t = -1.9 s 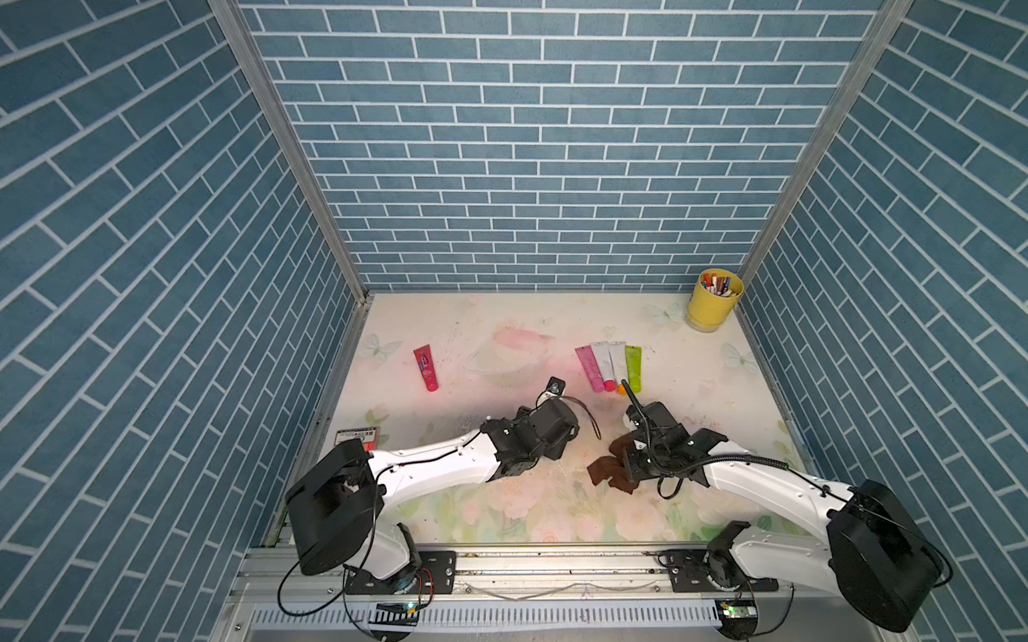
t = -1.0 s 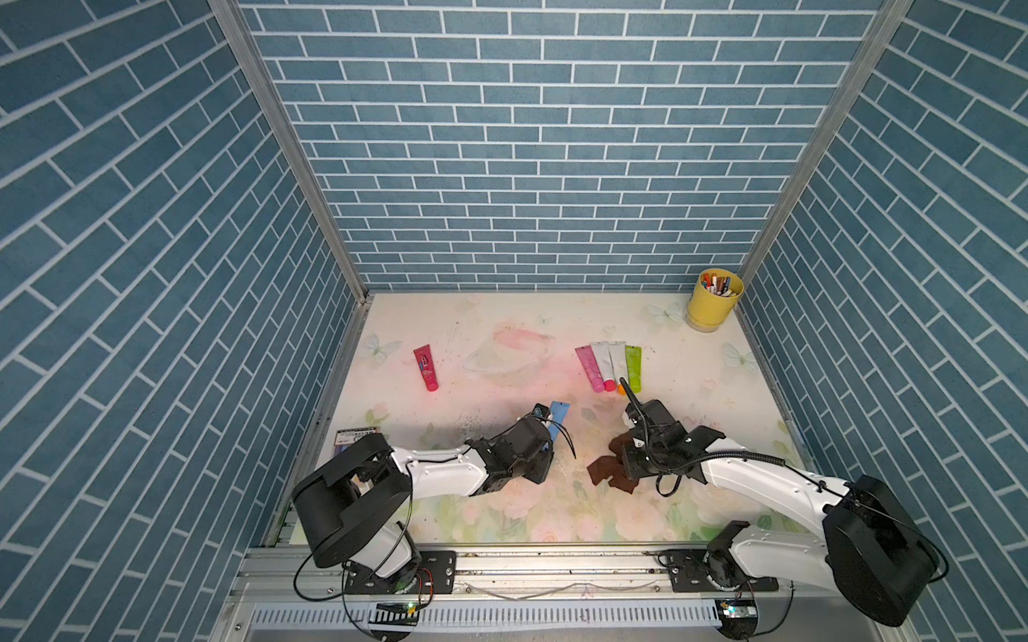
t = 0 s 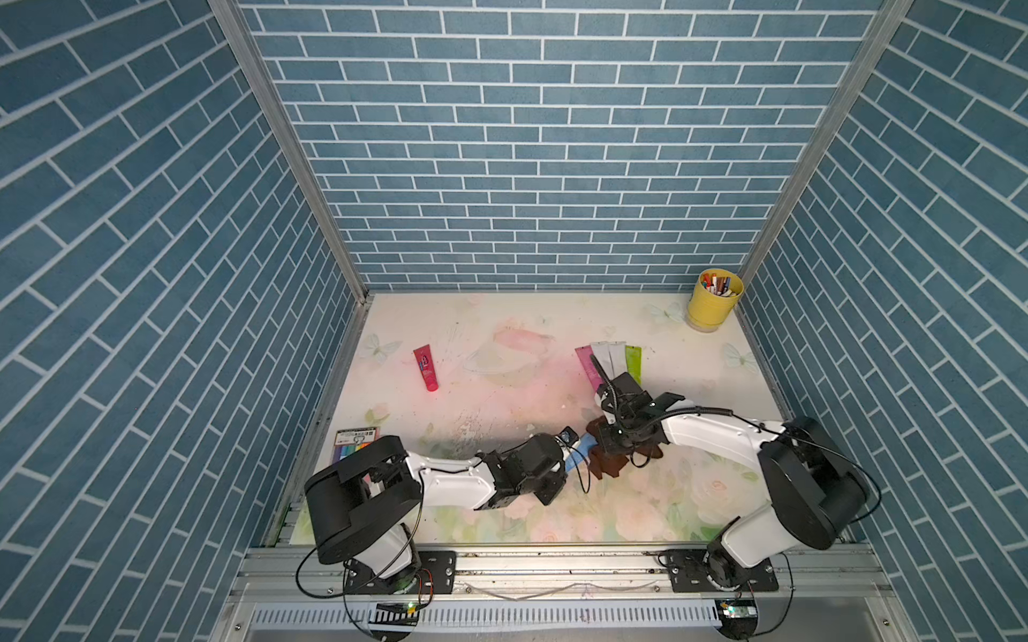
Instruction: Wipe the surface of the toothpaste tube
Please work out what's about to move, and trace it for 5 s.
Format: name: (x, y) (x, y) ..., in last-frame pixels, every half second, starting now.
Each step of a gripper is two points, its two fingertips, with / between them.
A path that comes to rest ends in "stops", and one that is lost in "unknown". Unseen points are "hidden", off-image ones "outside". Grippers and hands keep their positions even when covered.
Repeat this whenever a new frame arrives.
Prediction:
brown cloth: (618, 448) (610, 448) (598, 461) (590, 472) (598, 464) (608, 453) stops
robot's right gripper: (601, 444)/(604, 443) (595, 448)/(598, 447) (575, 459)/(577, 459) (571, 462)/(574, 462) (579, 447)/(582, 447) (593, 440)/(595, 440) (581, 448)/(584, 447) (602, 433)/(605, 433) (576, 453)/(579, 452) (575, 450)/(578, 449) (590, 441)/(592, 441)

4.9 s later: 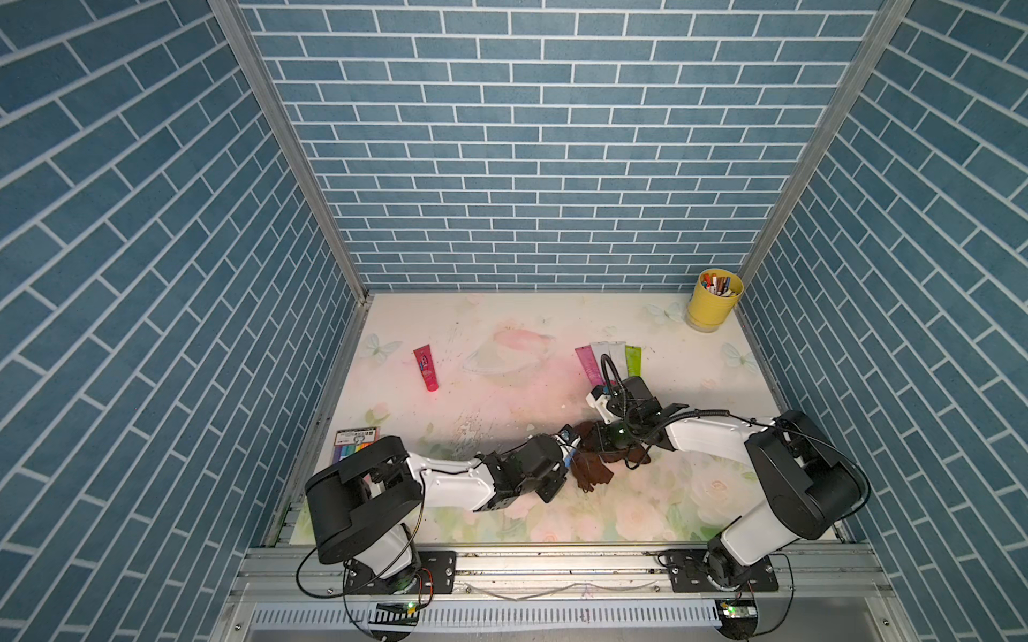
brown cloth: (606, 454) (597, 457) (604, 453) (604, 451) (594, 458) (601, 460) (600, 467) (592, 477) (593, 477) (594, 477) (608, 461)
robot's right gripper: (583, 444)/(586, 444) (580, 448)/(583, 448) (579, 447)/(581, 447) (603, 435)/(605, 435) (572, 457)/(574, 456) (586, 458)/(589, 458) (603, 458)/(606, 458) (579, 471)/(581, 471) (610, 452)/(613, 452) (577, 473)/(580, 472) (604, 457)/(607, 457)

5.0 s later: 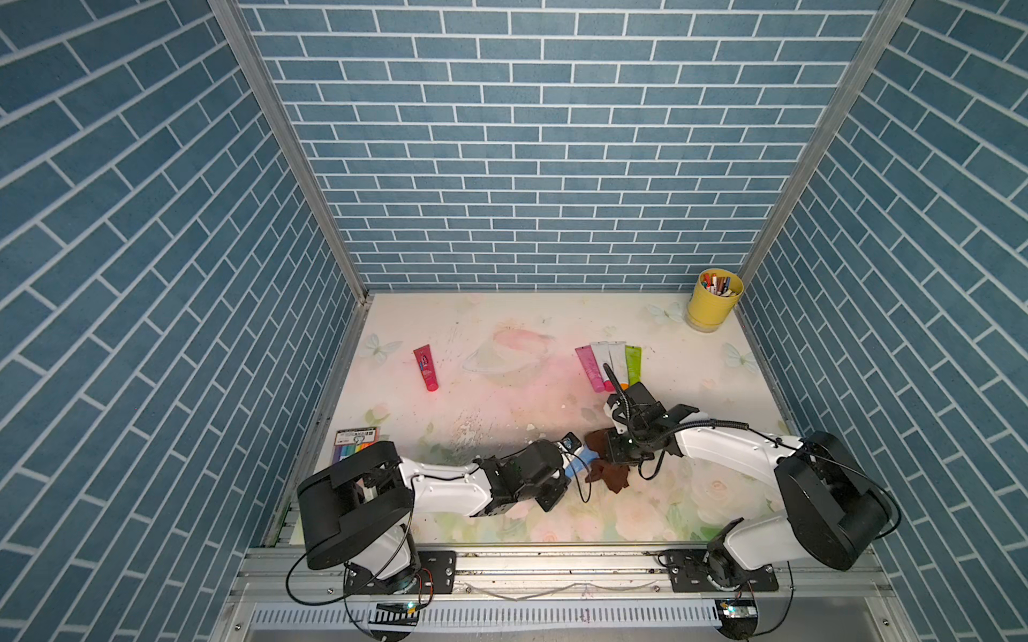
blue toothpaste tube: (577, 465) (554, 425) (561, 391) (571, 375) (575, 369) stops
brown cloth: (609, 459) (625, 472) (622, 479) (622, 480) (622, 479) (632, 470) stops
robot's left gripper: (560, 472)/(569, 482) (538, 451)/(549, 457) (550, 412)/(562, 413) (565, 395)/(576, 395) (569, 390)/(593, 389) (555, 366)/(566, 365) (564, 372)/(571, 371) (550, 375)/(567, 374) (441, 357)/(468, 350) (406, 381)/(431, 373) (417, 383)/(439, 376)
robot's right gripper: (607, 455)/(610, 455) (625, 474)/(628, 474) (616, 481)/(618, 481) (615, 481)/(618, 480) (615, 481)/(617, 480) (636, 463)/(639, 463) stops

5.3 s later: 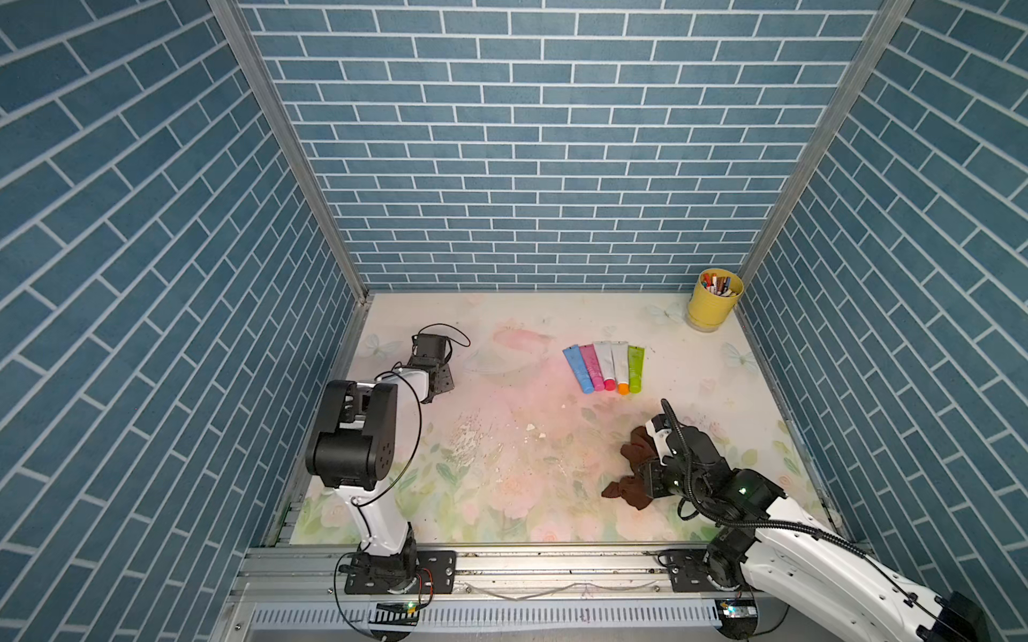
red toothpaste tube: hidden hidden (570, 441) (574, 455) (580, 475) stops
brown cloth: (634, 469) (633, 469) (625, 464) (616, 459) (607, 455) (607, 462) (605, 466) (597, 473) (606, 470) stops
robot's left gripper: (424, 384)/(438, 380) (462, 389)/(473, 388) (542, 434)/(553, 439) (561, 475)/(570, 483) (560, 479)/(577, 499) (561, 485)/(573, 499) stops
robot's right gripper: (637, 468)/(640, 468) (636, 463)/(639, 463) (627, 456)/(631, 455) (605, 450)/(612, 449) (593, 443)/(607, 442) (593, 461)/(608, 456) (598, 467)/(600, 467) (582, 473)/(584, 473) (612, 462)/(614, 462) (614, 463)/(616, 463) (602, 464)/(604, 464)

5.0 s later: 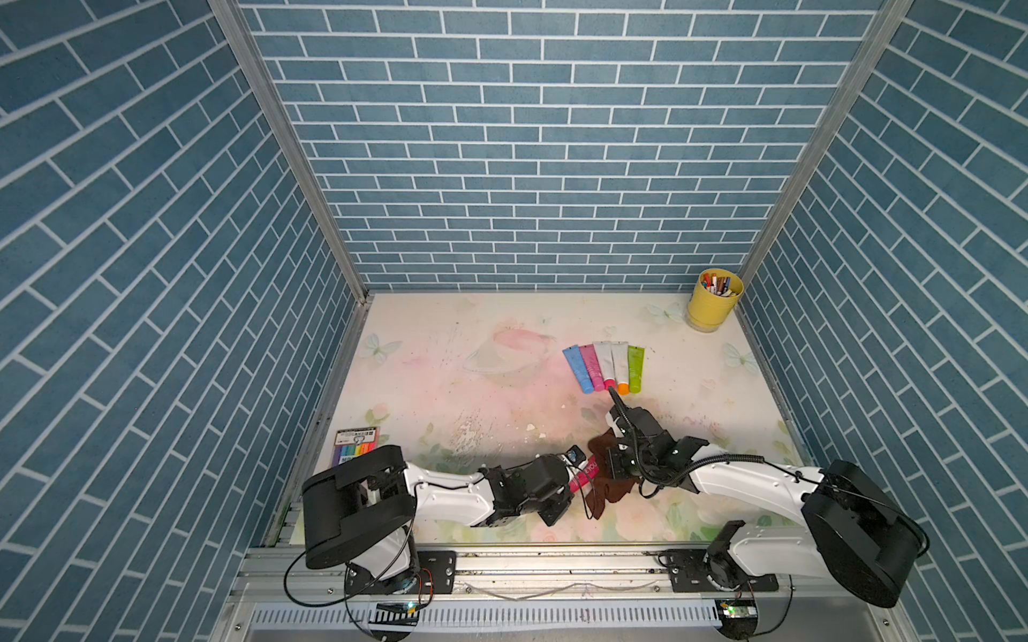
brown cloth: (610, 472) (589, 477) (591, 475) (599, 477) (596, 477) (593, 478) (598, 468) (583, 475) (588, 478) stops
robot's right gripper: (602, 464)/(604, 464) (570, 471)/(572, 471) (583, 468)/(585, 468) (593, 472)/(594, 471) (575, 488)/(577, 487) (585, 476)/(587, 476) (594, 459)/(597, 459) (566, 468)/(568, 468) (570, 476)/(572, 475) (582, 461)/(584, 460) (590, 458)/(592, 458)

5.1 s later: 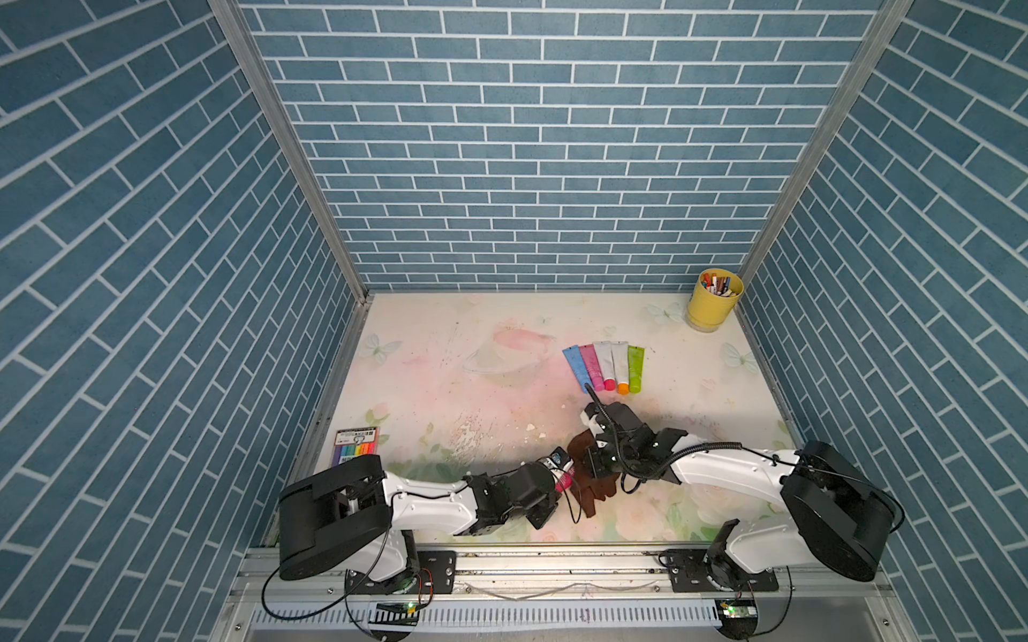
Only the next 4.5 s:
red toothpaste tube: (565, 480) (565, 479) (564, 479) (564, 478) (564, 459) (553, 444) (550, 447) (551, 447) (554, 445) (541, 446)
brown cloth: (593, 472) (585, 483) (588, 483) (591, 483) (611, 460) (619, 458) stops
robot's left gripper: (550, 486)/(559, 496) (551, 485)/(560, 495) (552, 484)/(561, 494) (552, 484)/(561, 494) (543, 479)/(553, 487) (533, 463)/(551, 470) (539, 423)/(558, 427) (541, 449)/(554, 451) (549, 446)/(554, 447) (532, 438)/(537, 440)
robot's right gripper: (581, 463)/(583, 462) (569, 477)/(571, 477) (591, 462)/(593, 462) (578, 480)/(580, 480) (613, 454)/(615, 454) (629, 458)/(631, 458) (627, 460)/(629, 460) stops

